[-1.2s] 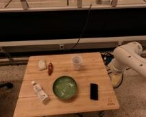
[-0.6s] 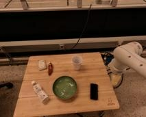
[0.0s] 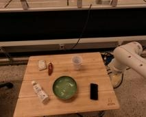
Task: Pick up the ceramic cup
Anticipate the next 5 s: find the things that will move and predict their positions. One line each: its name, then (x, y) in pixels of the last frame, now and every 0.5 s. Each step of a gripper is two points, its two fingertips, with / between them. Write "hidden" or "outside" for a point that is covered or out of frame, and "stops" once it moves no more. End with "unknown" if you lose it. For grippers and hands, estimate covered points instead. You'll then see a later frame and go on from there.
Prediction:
translucent plastic cup: (77, 63) (77, 63) (77, 63) (77, 63) (78, 63) (79, 64) (81, 64) (82, 66) (82, 68) stops
robot's right gripper: (113, 85)/(108, 68) (113, 85)/(108, 68) (107, 79)/(102, 64) (98, 76)/(92, 62) (91, 75)/(84, 62) (88, 77)/(80, 65) (86, 74)/(81, 67) (85, 70)/(84, 69) stops

